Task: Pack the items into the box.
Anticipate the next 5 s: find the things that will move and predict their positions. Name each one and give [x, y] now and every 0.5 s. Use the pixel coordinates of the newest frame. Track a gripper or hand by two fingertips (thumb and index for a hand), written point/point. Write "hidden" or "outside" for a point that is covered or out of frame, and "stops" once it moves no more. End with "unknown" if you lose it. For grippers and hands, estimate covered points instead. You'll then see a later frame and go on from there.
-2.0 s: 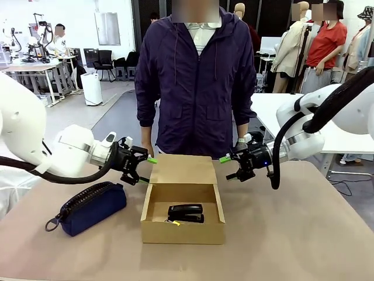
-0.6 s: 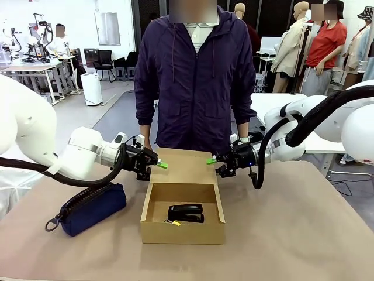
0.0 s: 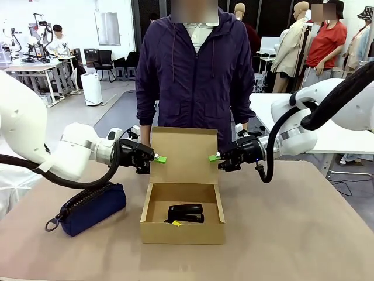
brown cardboard box with hinged lid: [183, 187] [183, 188] [183, 188] [183, 187] [183, 192] [183, 198] [183, 203] [183, 209] [182, 214] stops
robot's left gripper: [167, 162]/[165, 170] [166, 162]/[165, 169] [166, 162]/[165, 168] [158, 150]/[160, 152] [156, 163]/[159, 162] [154, 169]/[156, 162] [156, 181]/[159, 173] [139, 180]/[142, 166] [116, 148]/[112, 138] [156, 172]/[156, 155] [156, 206]/[163, 187]
robot's right gripper: [212, 169]/[210, 160] [214, 172]/[211, 163] [214, 172]/[211, 163] [211, 166]/[210, 164] [211, 156]/[210, 159] [211, 164]/[211, 170] [213, 169]/[213, 175] [226, 169]/[226, 178] [236, 156]/[234, 165] [205, 169]/[205, 183] [204, 188]/[206, 206]

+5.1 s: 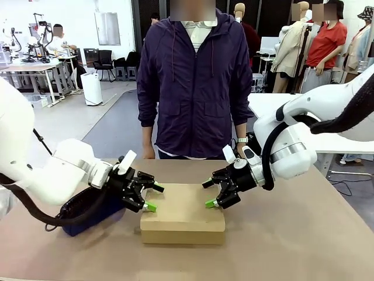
hand on the left: [154, 160]/[150, 165] [155, 160]/[150, 165] [156, 159]/[152, 164] [158, 158]/[155, 163] [159, 163]/[154, 169] [155, 191]/[145, 202] [154, 199]/[146, 210] [153, 208]/[148, 217] [153, 200]/[149, 209] [154, 169]/[150, 177] [158, 152]/[155, 156]
hand on the right: [235, 159]/[238, 165] [236, 159]/[239, 165] [236, 159]/[240, 165] [233, 159]/[237, 164] [228, 165]/[233, 172] [215, 195]/[222, 206] [212, 202]/[219, 213] [209, 209]/[215, 221] [210, 203]/[215, 215] [215, 177]/[221, 189] [212, 157]/[215, 161]
robot's left gripper: [157, 209]/[165, 190] [155, 189]/[159, 172] [119, 147]/[124, 146] [78, 140]/[79, 152] [87, 141]/[88, 152] stops
robot's right gripper: [204, 188]/[206, 205] [207, 180]/[210, 195] [247, 154]/[256, 151] [298, 165]/[299, 154] [291, 164]/[293, 154] stops

